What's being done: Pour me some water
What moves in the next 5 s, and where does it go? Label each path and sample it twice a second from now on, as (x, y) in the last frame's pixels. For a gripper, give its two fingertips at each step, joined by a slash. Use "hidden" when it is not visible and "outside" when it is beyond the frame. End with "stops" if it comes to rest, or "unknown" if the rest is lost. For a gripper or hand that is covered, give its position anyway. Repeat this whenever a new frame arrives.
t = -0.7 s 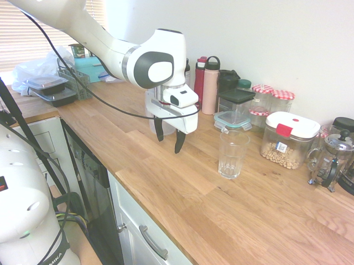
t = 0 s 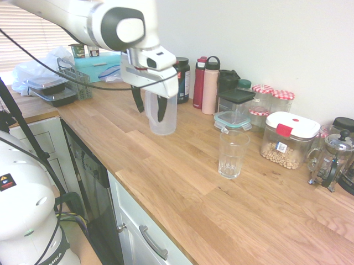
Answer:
clear plastic pitcher with blue lid: (162, 105) (162, 105) (162, 105) (163, 105) (163, 105) (158, 105) (144, 106) (147, 111) (187, 125) (228, 139) (252, 148)
gripper: (157, 114)/(139, 107) (151, 100)/(133, 96) (161, 104)/(144, 101) (162, 103)/(149, 101) (158, 105)/(153, 104) (152, 103)/(149, 103) (129, 102)/(127, 102) (131, 108)/(128, 107) (173, 155)/(168, 154) (231, 137)/(226, 137) (265, 121)/(260, 122)

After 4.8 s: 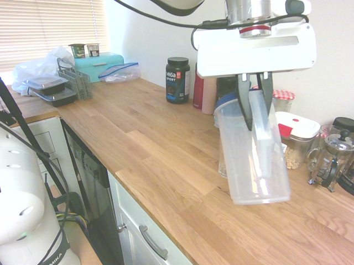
clear plastic pitcher with blue lid: (252, 148) (252, 149) (253, 151) (253, 151) (253, 145) (235, 147) (187, 136) (163, 113) (160, 103) stops
gripper: (256, 124)/(251, 124) (267, 117)/(262, 117) (265, 109)/(260, 110) (255, 121)/(250, 122) (257, 122)/(253, 123) (247, 129)/(242, 130) (191, 133)/(187, 133) (147, 109)/(144, 108) (147, 97)/(145, 96) (144, 100)/(142, 100) (148, 102)/(146, 101)

